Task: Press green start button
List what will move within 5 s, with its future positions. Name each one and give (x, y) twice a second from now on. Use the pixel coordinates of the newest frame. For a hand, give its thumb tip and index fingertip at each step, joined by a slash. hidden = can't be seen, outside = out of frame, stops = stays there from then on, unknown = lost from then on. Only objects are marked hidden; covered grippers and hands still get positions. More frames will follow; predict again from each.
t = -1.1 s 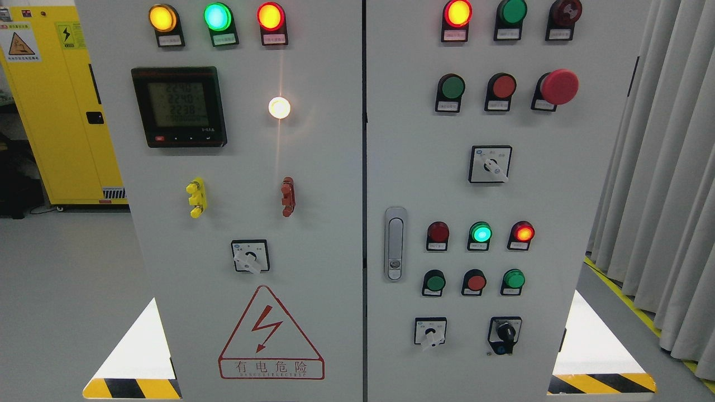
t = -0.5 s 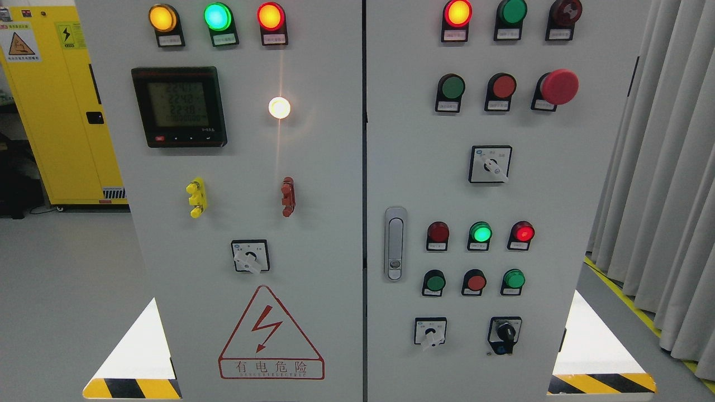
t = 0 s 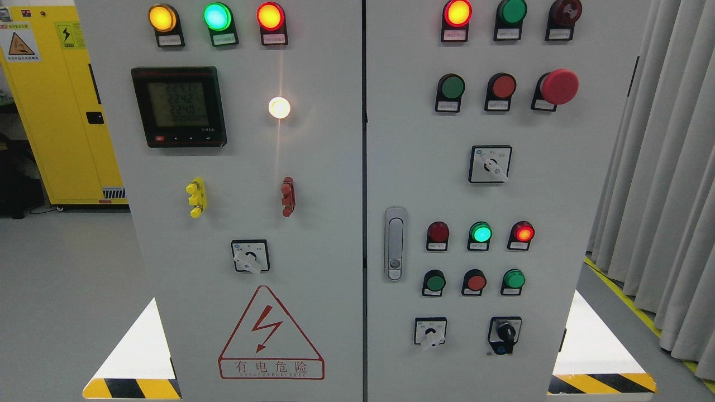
right robot hand: outside outside outside outside outside outside (460, 401)/(450, 355) (458, 401)/(449, 334) (454, 391)/(444, 314) (450, 378)/(441, 302) (448, 368)/(439, 293)

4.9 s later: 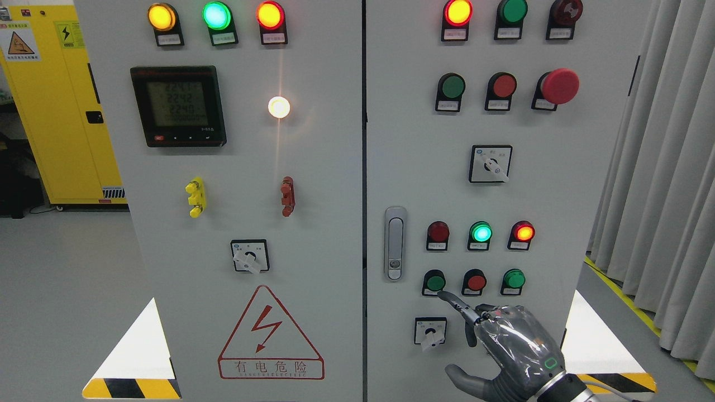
right robot hand: (448, 369)/(439, 294) (448, 364)/(439, 291) (447, 363)/(439, 290) (447, 362)/(439, 289) (447, 360)/(439, 288) (445, 357)/(439, 286) (444, 357)/(438, 286) (443, 360)/(438, 287) (442, 376)/(442, 297) (445, 397)/(448, 311) (463, 401)/(455, 312)

